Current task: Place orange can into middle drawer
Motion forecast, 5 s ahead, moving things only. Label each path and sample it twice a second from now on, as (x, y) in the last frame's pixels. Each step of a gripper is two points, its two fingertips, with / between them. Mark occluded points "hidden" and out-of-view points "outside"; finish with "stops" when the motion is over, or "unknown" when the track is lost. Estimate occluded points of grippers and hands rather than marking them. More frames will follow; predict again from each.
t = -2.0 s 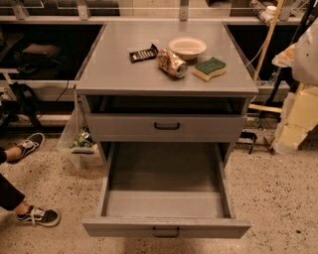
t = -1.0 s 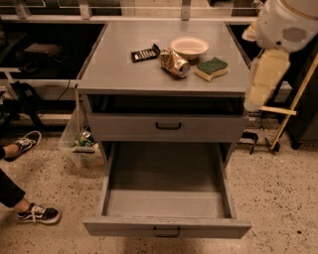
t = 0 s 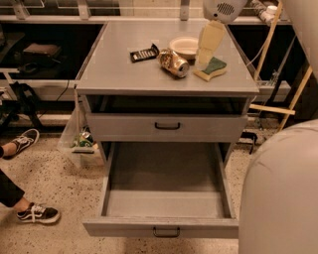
robot gripper: (200, 67)/(204, 15) (183, 69)/(185, 19) (167, 71)/(165, 22) (150, 75)/(151, 33) (147, 77)/(152, 35) (149, 74)/(159, 33) (162, 67)/(180, 31) (160, 67)/(179, 31) (154, 71)/(170, 38) (155, 70)/(171, 41) (158, 69)/(170, 46)

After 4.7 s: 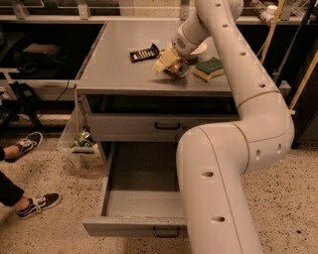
orange can: (172, 63) (172, 63) (174, 63) (185, 56) (214, 32) (236, 15) (236, 17) (224, 47) (211, 86) (205, 109) (198, 130)
robot gripper: (156, 70)/(171, 42) (159, 68)/(169, 48) (162, 67)/(170, 49) (172, 61)/(178, 43) (198, 33)/(203, 19) (217, 13)/(222, 0) (216, 15)/(222, 1) (205, 49)/(214, 32) (194, 89)/(204, 70) (189, 113)/(199, 91) (185, 135)/(193, 115)

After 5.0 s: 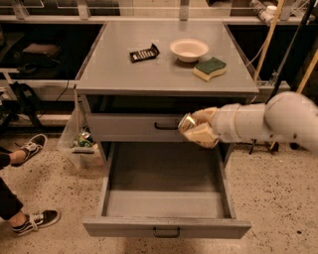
orange can: (198, 130) (196, 155) (194, 173) (196, 189) (196, 197) (193, 200) (188, 201) stops
robot gripper: (185, 135)/(193, 115) (184, 159)/(191, 141) (184, 177)/(191, 160) (186, 191)/(193, 176) (186, 199)/(192, 184) (183, 202)/(189, 188) (178, 204)/(184, 189) (178, 204)/(184, 189) (178, 203)/(184, 189) (179, 209)/(189, 183) (181, 213)/(194, 174)

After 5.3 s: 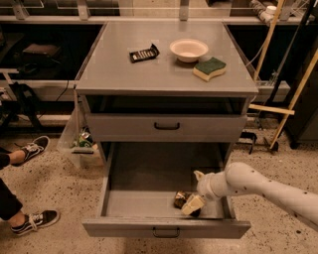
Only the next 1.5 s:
robot gripper: (183, 212)/(195, 172) (182, 210)/(203, 163) (165, 202)/(199, 140) (149, 194)/(192, 119)

